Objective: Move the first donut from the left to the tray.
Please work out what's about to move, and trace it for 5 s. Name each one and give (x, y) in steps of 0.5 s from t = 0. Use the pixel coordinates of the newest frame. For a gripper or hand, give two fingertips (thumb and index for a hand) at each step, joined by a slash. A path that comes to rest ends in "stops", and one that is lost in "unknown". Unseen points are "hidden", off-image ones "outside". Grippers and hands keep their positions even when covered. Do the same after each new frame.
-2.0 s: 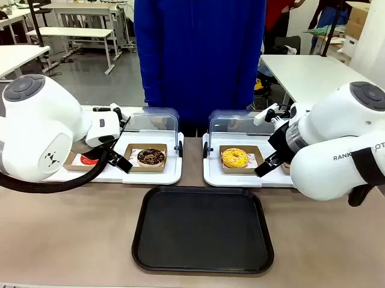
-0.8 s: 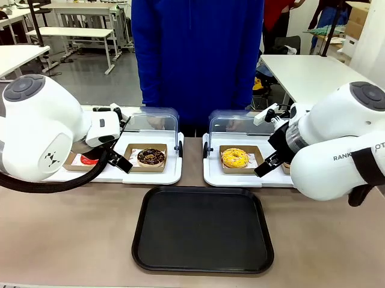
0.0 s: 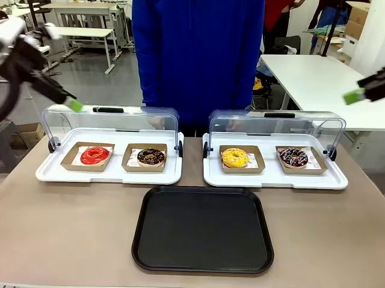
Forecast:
robot's left gripper: (77, 110)/(74, 101) (52, 114)/(56, 103) (55, 117)/(58, 108) (40, 113)/(46, 105) stops
robot's right gripper: (364, 87)/(349, 99) (379, 93)/(371, 108) outside outside outside outside stops

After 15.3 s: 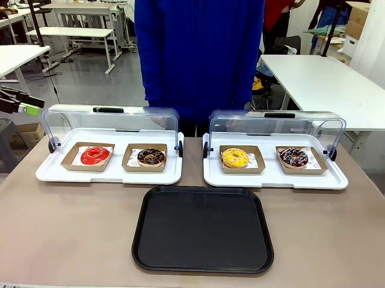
hand on the left: (166, 125)/(162, 128) (166, 125)/(162, 128) (164, 125)/(161, 128) (154, 118)/(151, 123) (129, 101)/(128, 111) (99, 91)/(98, 105) (77, 92)/(73, 107) stops
robot's left gripper: (39, 113)/(44, 105) (39, 113)/(44, 105) (39, 113)/(44, 105) (39, 113)/(44, 105) (39, 113)/(44, 105) (39, 113)/(44, 105) (39, 113)/(44, 105) (39, 113)/(44, 105) (39, 113)/(44, 105) (39, 115)/(46, 106) (42, 125)/(55, 118)

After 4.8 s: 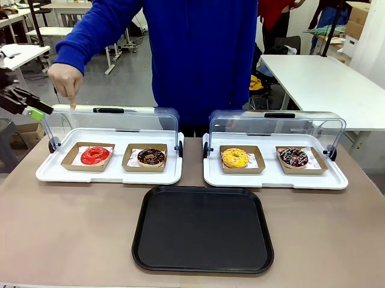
hand on the left: (76, 93)/(73, 108) (76, 92)/(73, 108) (75, 92)/(73, 108) (75, 92)/(73, 108) (75, 92)/(73, 108) (75, 92)/(73, 108) (75, 92)/(73, 108) (75, 92)/(73, 108) (75, 92)/(73, 108) (75, 92)/(73, 108) (90, 97)/(86, 111)
robot's left gripper: (43, 119)/(52, 111) (41, 139)/(58, 130) (54, 157)/(68, 141) (60, 167)/(72, 149) (60, 165)/(72, 147) (64, 167)/(74, 147) (65, 173)/(74, 152) (67, 177)/(77, 157) (69, 174)/(73, 165) (71, 171)/(72, 168) (70, 171)/(71, 170)

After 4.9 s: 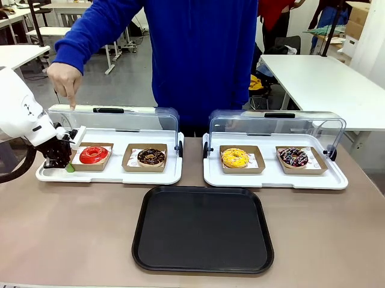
red donut in a paper box: (88, 156) (88, 156) (85, 142) (90, 126) (116, 123) (126, 124) (129, 124) (130, 124) (158, 144) (189, 174) (197, 188)
hand on the left: (76, 92)/(73, 108) (145, 117)/(141, 122) (164, 123)/(160, 125) (166, 123)/(163, 125) (167, 123)/(163, 125) (167, 123)/(163, 125) (167, 123)/(163, 125) (168, 123)/(164, 125) (170, 123)/(167, 125) outside outside
hand on the right: (226, 127)/(229, 131) (227, 127)/(230, 131) (227, 126)/(230, 130) (227, 126)/(230, 129) (226, 125)/(229, 129) (226, 125)/(229, 129) (226, 125)/(229, 129) (227, 125)/(230, 129) (232, 125)/(235, 129) (235, 124)/(238, 128) (236, 124)/(239, 128)
robot's left gripper: (71, 170)/(71, 170) (70, 170)/(71, 170) (67, 157)/(67, 157) (70, 136)/(70, 135) (97, 138)/(97, 138) (106, 138)/(106, 137) (107, 138)/(107, 137) (107, 138)/(107, 137) (134, 156)/(134, 155) (173, 193)/(173, 193) (179, 214)/(179, 213)

